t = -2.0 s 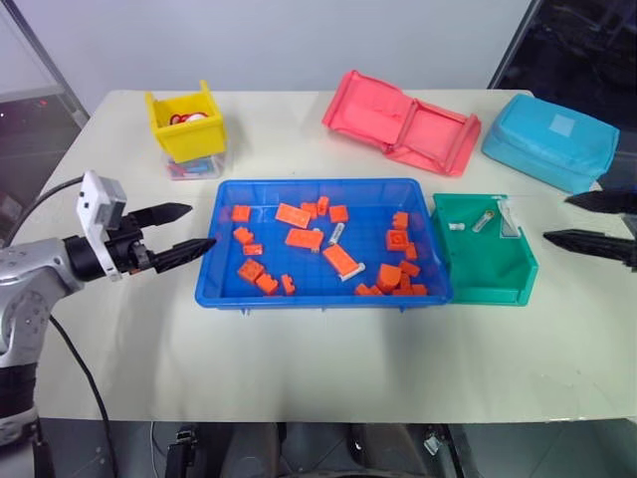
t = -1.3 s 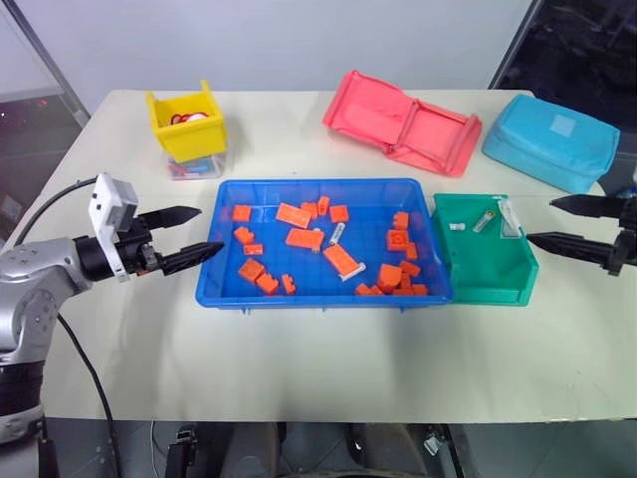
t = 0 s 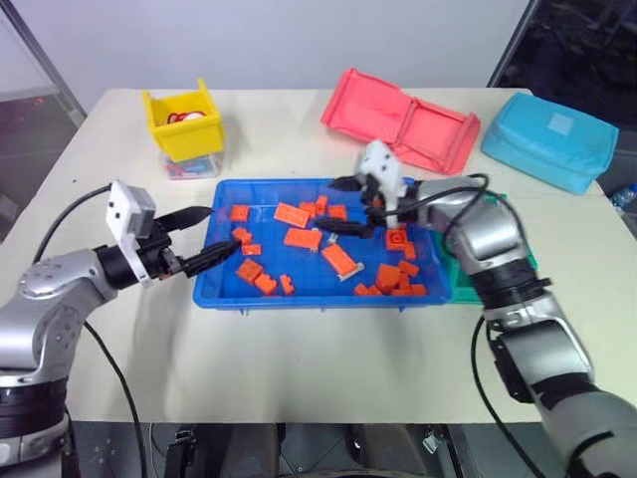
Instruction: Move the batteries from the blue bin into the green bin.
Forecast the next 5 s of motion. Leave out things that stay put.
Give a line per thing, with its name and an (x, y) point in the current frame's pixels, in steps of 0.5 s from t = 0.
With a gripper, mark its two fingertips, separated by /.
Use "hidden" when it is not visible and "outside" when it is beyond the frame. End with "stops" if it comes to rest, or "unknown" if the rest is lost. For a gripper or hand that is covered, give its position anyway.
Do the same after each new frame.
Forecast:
silver battery: (317, 240) (317, 240) (317, 240) (320, 241) (320, 240) (321, 240) (321, 239) (332, 241) (388, 246) (444, 251) (475, 253)
left gripper: (213, 210)/(241, 243) (219, 213)/(246, 248) (217, 213)/(245, 246) (212, 209)/(242, 242) (211, 208)/(241, 241) (216, 212)/(245, 245) (214, 213)/(244, 245) (218, 209)/(249, 240) (239, 207)/(265, 240) (259, 204)/(280, 241) (268, 203)/(286, 240)
right gripper: (327, 184)/(314, 222) (310, 212)/(296, 247) (306, 222)/(298, 245) (297, 229)/(293, 235) (320, 206)/(315, 245) (321, 222)/(314, 259) (318, 226)/(312, 259) (331, 228)/(324, 252) (400, 220)/(385, 249) (469, 212)/(447, 246) (497, 194)/(470, 229)

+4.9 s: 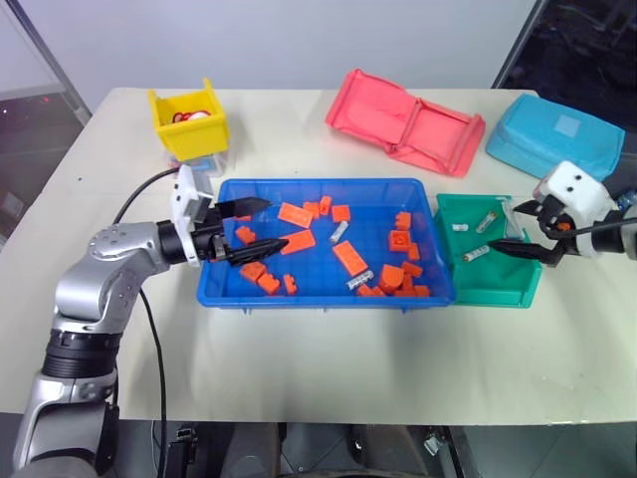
silver battery: (476, 253) (472, 253) hidden hidden (474, 254) (474, 254) (474, 254) (476, 257) (485, 273) (488, 277) (489, 277)
silver battery: (338, 232) (335, 232) hidden (335, 232) (335, 232) (398, 221) (460, 210) (495, 216) (468, 228) hidden hidden
left gripper: (271, 203)/(289, 241) (256, 200)/(275, 237) (234, 184)/(261, 218) (236, 190)/(263, 224) (234, 189)/(262, 223) (253, 190)/(277, 225) (272, 191)/(292, 227) (281, 198)/(296, 238) (275, 203)/(287, 246) (266, 205)/(275, 253) (259, 208)/(272, 257)
right gripper: (513, 208)/(487, 244) (435, 139)/(405, 171) (345, 210)/(317, 226) (341, 219)/(317, 238) (341, 223)/(317, 246) (405, 211)/(380, 234) (468, 199)/(444, 222) (502, 199)/(479, 224) (485, 176)/(459, 207) (403, 213)/(391, 254) (357, 248)/(348, 284)

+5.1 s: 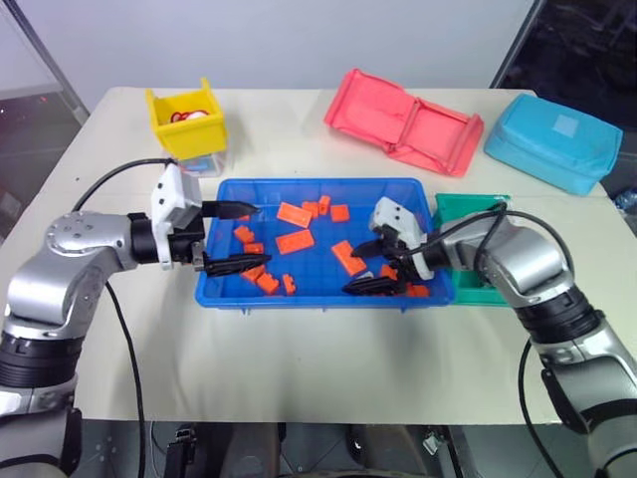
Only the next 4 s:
silver battery: (360, 281) (360, 281) (356, 273) (352, 274) (353, 273) (352, 271) (348, 267) (420, 170) (479, 227)
long orange brick: (348, 258) (361, 257) (355, 246) (355, 251) (355, 250) (355, 249) (354, 248) (365, 249) (355, 248)
chunky orange block: (390, 278) (391, 278) (393, 278) (394, 278) (397, 276) (399, 274) (400, 271) (409, 271) (400, 268)
small orange brick: (363, 291) (365, 291) (378, 286) (378, 283) hidden hidden hidden (388, 269) (378, 267)
small orange brick: hidden hidden (383, 292) (383, 292) (384, 291) (385, 289) (386, 287) (397, 290) (388, 287)
left gripper: (258, 209)/(272, 257) (260, 205)/(277, 252) (262, 204)/(280, 250) (263, 204)/(281, 250) (262, 204)/(280, 249) (261, 204)/(280, 249) (260, 204)/(279, 248) (273, 201)/(289, 247) (291, 201)/(302, 248)
right gripper: (350, 254)/(341, 289) (367, 253)/(363, 292) (354, 243)/(348, 283) (349, 249)/(353, 293) (347, 247)/(349, 281) (347, 257)/(348, 278) (343, 261)/(344, 272) (422, 165)/(416, 177) (486, 218)/(476, 232)

